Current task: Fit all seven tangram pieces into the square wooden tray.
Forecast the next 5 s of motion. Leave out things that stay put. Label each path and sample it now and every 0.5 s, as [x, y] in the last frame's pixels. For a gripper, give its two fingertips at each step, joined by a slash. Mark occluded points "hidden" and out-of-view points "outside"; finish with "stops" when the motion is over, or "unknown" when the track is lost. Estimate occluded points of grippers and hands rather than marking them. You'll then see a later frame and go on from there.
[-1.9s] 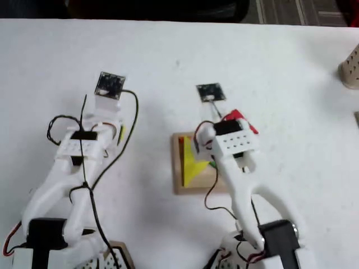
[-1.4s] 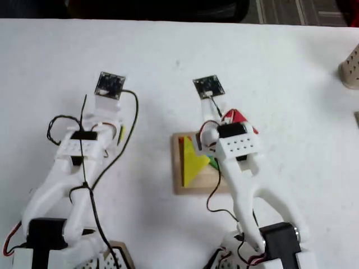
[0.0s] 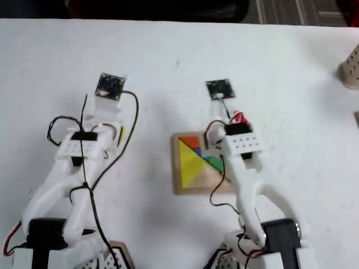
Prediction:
right gripper: [223, 144]/[228, 143] [215, 160]/[221, 159] [213, 157]/[219, 155] [222, 156]/[227, 155] [227, 154]/[232, 154] [231, 152]/[237, 152] [240, 140]/[245, 141] [244, 117]/[249, 117] [247, 113]/[253, 112] [254, 117]/[261, 117] [245, 114]/[253, 113]

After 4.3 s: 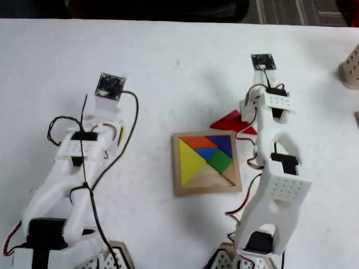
red triangle tangram piece: [235, 122] [234, 121] [232, 119] [233, 119] [234, 118] [235, 118] [237, 118] [240, 119] [241, 119] [242, 119] [243, 124]
right gripper: [258, 119]/[264, 118] [249, 115]/[256, 114] [240, 112]/[248, 110] [236, 115]/[248, 110] [233, 118]/[249, 110] [230, 121]/[249, 109] [231, 125]/[252, 113] [235, 127]/[256, 115] [236, 125]/[257, 113] [237, 125]/[258, 113] [236, 128]/[258, 117]

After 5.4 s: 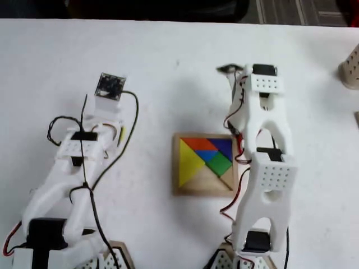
red triangle tangram piece: [246, 132] [247, 135] [252, 137] [253, 144] [254, 163] [255, 170] [254, 170] [254, 170] [255, 169] [255, 168] [257, 165]
right gripper: [234, 133]/[257, 123] [237, 135]/[260, 127] [240, 137]/[263, 129] [240, 138]/[263, 129] [240, 158]/[264, 150] [238, 169]/[265, 163] [237, 168]/[265, 165] [238, 168]/[267, 166] [242, 168]/[271, 167] [247, 168]/[276, 168] [251, 168]/[280, 168]

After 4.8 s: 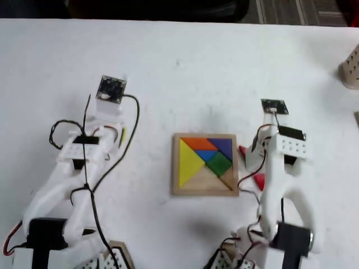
red triangle tangram piece: [256, 167] [258, 163] [261, 159] [263, 154] [264, 144] [264, 143] [265, 141] [265, 139] [264, 136] [264, 133] [265, 132]
right gripper: [249, 168]/[278, 168] [255, 168]/[283, 169] [261, 168]/[289, 170] [269, 162]/[295, 163] [280, 133]/[304, 136] [269, 132]/[292, 140] [259, 131]/[281, 145] [250, 130]/[272, 147] [249, 126]/[272, 144] [248, 122]/[273, 141] [249, 123]/[273, 140]

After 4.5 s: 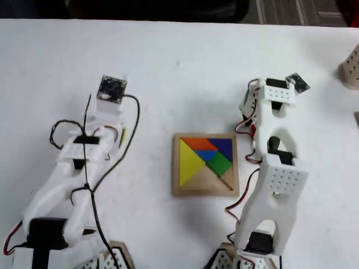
red triangle tangram piece: [264, 133] [265, 132] [265, 131] [266, 129] [268, 126] [274, 122] [280, 118] [286, 117] [289, 121] [293, 124] [295, 126]
right gripper: [248, 122]/[273, 141] [249, 123]/[273, 140] [250, 123]/[273, 139] [252, 122]/[275, 137] [261, 116]/[285, 135] [272, 109]/[297, 123] [284, 103]/[310, 109] [289, 103]/[315, 104] [282, 113]/[308, 115] [277, 122]/[303, 123] [282, 127]/[306, 123]

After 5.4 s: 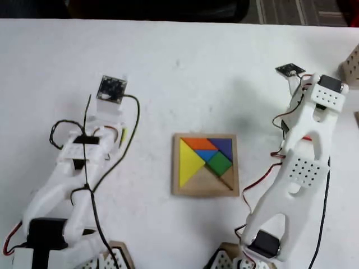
red triangle tangram piece: [297, 128] [297, 128] [297, 129] [298, 130] [299, 132] [303, 143] [297, 153] [263, 159] [231, 163] stops
right gripper: [285, 132]/[308, 123] [285, 134]/[307, 124] [284, 136]/[306, 125] [285, 135]/[306, 125] [285, 137]/[306, 127] [285, 144]/[303, 135] [283, 154]/[297, 148] [248, 161]/[260, 154] [214, 165]/[226, 158] [217, 158]/[229, 154] [220, 152]/[231, 150]

